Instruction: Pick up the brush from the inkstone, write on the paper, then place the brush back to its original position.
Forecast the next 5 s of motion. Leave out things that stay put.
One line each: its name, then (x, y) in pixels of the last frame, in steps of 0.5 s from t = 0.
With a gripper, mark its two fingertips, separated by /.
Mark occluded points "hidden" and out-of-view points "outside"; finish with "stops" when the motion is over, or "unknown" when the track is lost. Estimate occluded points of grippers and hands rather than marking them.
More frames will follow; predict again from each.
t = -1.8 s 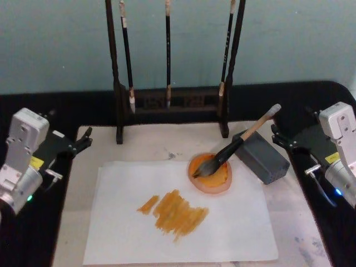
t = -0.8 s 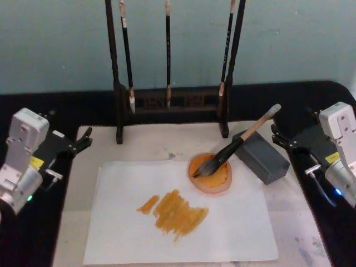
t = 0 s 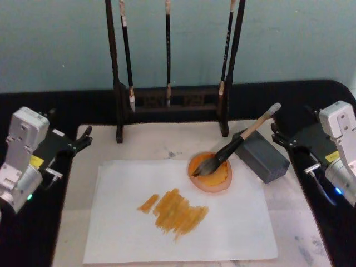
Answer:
robot's right gripper: (273, 124)/(305, 105) (273, 124)/(305, 105) (273, 124)/(305, 105) (284, 120)/(316, 108) (315, 130)/(336, 140) (303, 117)/(313, 132) (278, 107)/(288, 123) (261, 99)/(271, 115) (259, 97)/(270, 112) (261, 99)/(268, 110) (264, 104)/(266, 107)

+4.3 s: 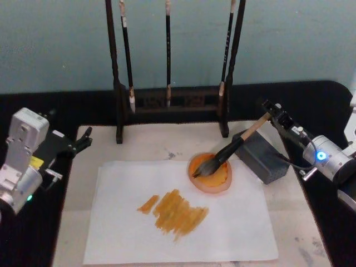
large calligraphy brush with wooden handle: (235, 144) (235, 143) (235, 143) (235, 133) (229, 119) (210, 116) (186, 130) (169, 147) (177, 146) (182, 138) (171, 136)
robot's right gripper: (260, 98)/(269, 111) (262, 102)/(267, 108) (264, 104)/(266, 107) (261, 89)/(263, 92) (248, 63)/(251, 64) (208, 62)/(212, 60) (168, 77)/(173, 73) (151, 99)/(155, 95) (160, 95)/(165, 90) (167, 88)/(172, 84) (155, 81)/(160, 76)

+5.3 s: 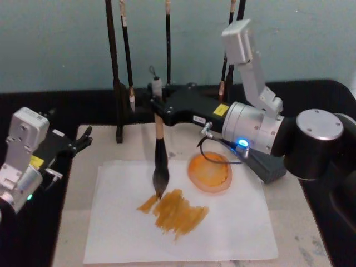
large calligraphy brush with wooden handle: (160, 141) (162, 150) (172, 145) (178, 140) (175, 136) (195, 122) (231, 121) (236, 135) (241, 144) (239, 141) (238, 138)
robot's right gripper: (143, 90)/(148, 85) (143, 103)/(148, 99) (158, 96)/(163, 92) (167, 91)/(172, 87) (164, 85)/(169, 81) (204, 62)/(208, 61) (260, 71)/(262, 74) (267, 97)/(268, 101) (271, 103)/(273, 107) (268, 99)/(269, 103) (267, 99)/(269, 102)

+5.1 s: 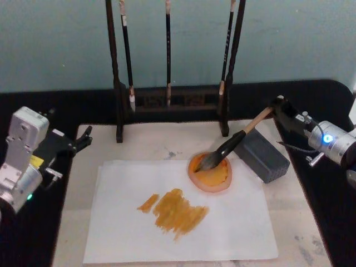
robot's right gripper: (267, 99)/(269, 103) (268, 101)/(270, 105) (266, 98)/(270, 106) (264, 93)/(272, 111) (264, 93)/(274, 113) (277, 101)/(291, 119) (276, 87)/(306, 90) (253, 105)/(288, 94) (245, 122)/(279, 109) stops

